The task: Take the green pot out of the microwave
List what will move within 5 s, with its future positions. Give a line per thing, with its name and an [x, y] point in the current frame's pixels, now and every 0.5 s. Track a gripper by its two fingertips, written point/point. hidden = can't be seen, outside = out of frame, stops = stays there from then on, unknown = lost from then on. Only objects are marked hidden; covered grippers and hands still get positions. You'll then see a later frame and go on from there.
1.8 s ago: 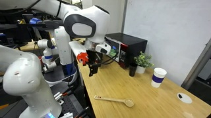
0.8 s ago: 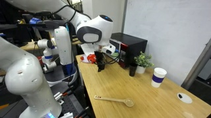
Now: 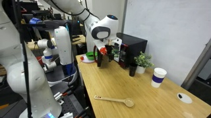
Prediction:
black microwave door with red handle: [100, 52] [100, 52] [100, 52] [100, 52] [100, 52] [100, 52] [99, 52] [98, 52] [97, 52] [96, 52] [95, 51]
gripper: [110, 62]/[105, 55] [112, 57]/[107, 51] [112, 56]/[108, 51] [112, 56]/[108, 51] [110, 54]/[106, 49] [109, 51]/[104, 46] [107, 48]/[102, 43] [104, 47]/[100, 42] [103, 47]/[99, 41] [103, 47]/[98, 41] [102, 46]/[97, 41]

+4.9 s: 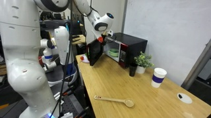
gripper: [102, 46]/[98, 41] [101, 46]/[97, 41] [109, 48]/[104, 43] [115, 51]/[111, 47] [109, 51]/[107, 46] [106, 53]/[105, 48] [104, 53]/[103, 48] [98, 49]/[95, 44] [105, 51]/[102, 47] [108, 57]/[106, 53] [108, 59]/[106, 55]

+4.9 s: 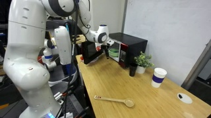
gripper: [108, 59]/[106, 54] [108, 58]/[107, 53] [111, 56]/[110, 51] [110, 57]/[110, 52] [110, 56]/[110, 52] [111, 57]/[111, 52] [111, 56]/[112, 51] [112, 56]/[112, 51] [112, 56]/[112, 51] stops

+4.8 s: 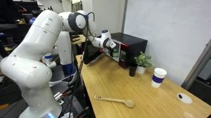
green pot: [114, 52] [114, 52] [114, 52] [113, 51] [112, 50] [111, 49] [110, 49] [108, 51] [106, 53] [105, 55] [105, 58]
gripper: [113, 57]/[113, 52] [113, 56]/[113, 53] [113, 55]/[113, 54] [113, 55]/[113, 54] [113, 54]/[113, 53] [112, 53]/[112, 52] [111, 52]/[111, 52] [111, 54]/[111, 54] [110, 57]/[110, 56] [110, 59]/[110, 58] [111, 62]/[111, 62]

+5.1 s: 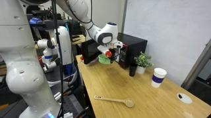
green pot: [105, 59] [108, 63] [111, 67] [113, 71] [114, 75] [114, 79] [114, 82] [114, 84] stops
gripper: [112, 63]/[111, 63] [115, 67]/[114, 66] [118, 71]/[118, 70] [121, 76]/[121, 75] [119, 80]/[119, 80] [120, 85]/[120, 84] [120, 88]/[119, 87] [119, 90]/[118, 89] [119, 91]/[118, 91] [119, 93]/[118, 91] [123, 91]/[118, 85]

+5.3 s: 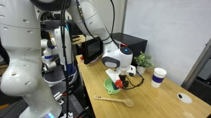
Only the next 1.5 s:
gripper: [123, 88]/[117, 80] [126, 71]/[118, 64] [122, 53]/[114, 48] [116, 43]/[107, 40]

